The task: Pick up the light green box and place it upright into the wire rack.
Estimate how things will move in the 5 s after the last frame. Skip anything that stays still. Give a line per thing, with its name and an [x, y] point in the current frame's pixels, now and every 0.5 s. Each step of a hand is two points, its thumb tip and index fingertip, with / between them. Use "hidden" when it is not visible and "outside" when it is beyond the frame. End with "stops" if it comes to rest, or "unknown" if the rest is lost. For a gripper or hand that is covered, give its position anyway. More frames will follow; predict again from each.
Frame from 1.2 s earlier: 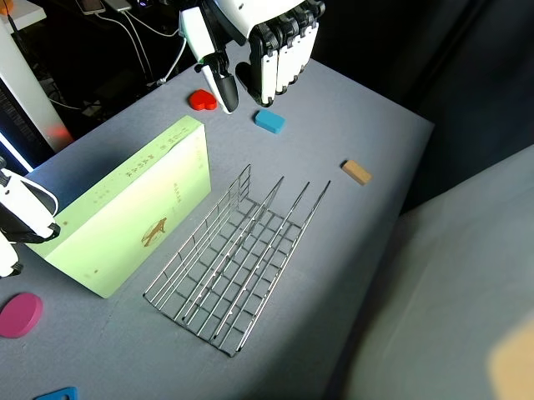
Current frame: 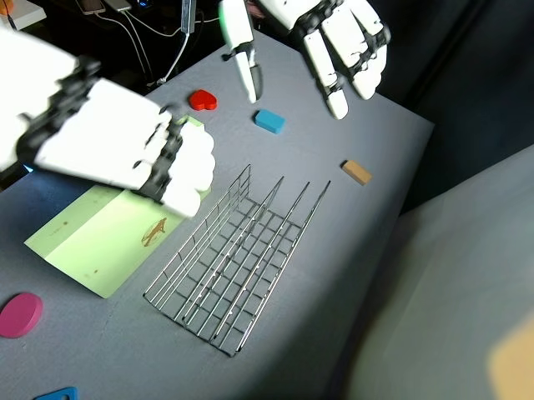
light green box: [130, 208] [130, 208] [130, 208] [132, 209] [133, 211] [135, 213] [141, 198] [146, 183] [154, 173] [174, 184] [193, 196]
left robot hand: [108, 158]/[203, 142] [114, 139]/[215, 133] [117, 154]/[222, 152] [118, 162]/[207, 162] [120, 169]/[192, 172] [121, 177]/[177, 182] [122, 154]/[186, 155] [124, 131]/[195, 129] [131, 116]/[208, 112] [158, 132]/[232, 129] [185, 148]/[256, 147]
right robot hand: [255, 99]/[340, 114] [265, 95]/[346, 110] [273, 89]/[350, 104] [275, 88]/[352, 102] [277, 87]/[353, 99] [279, 86]/[355, 97] [278, 86]/[353, 96] [278, 85]/[352, 96] stops

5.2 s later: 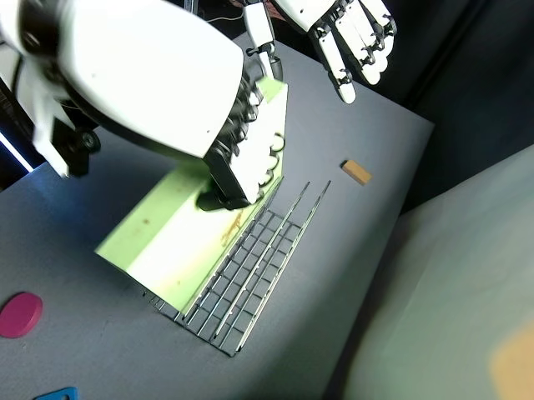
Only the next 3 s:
light green box: [201, 200] [202, 215] [208, 225] [211, 231] stops
left robot hand: [196, 154]/[265, 154] [200, 171]/[265, 179] [207, 188]/[265, 196] [212, 198]/[267, 205] [195, 206]/[265, 211] [172, 214]/[264, 216] [154, 221]/[262, 221]
right robot hand: [277, 86]/[349, 100] [275, 88]/[346, 101] [273, 89]/[345, 105] [276, 89]/[351, 103] [270, 93]/[346, 108] [261, 98]/[339, 115] [255, 102]/[333, 120]

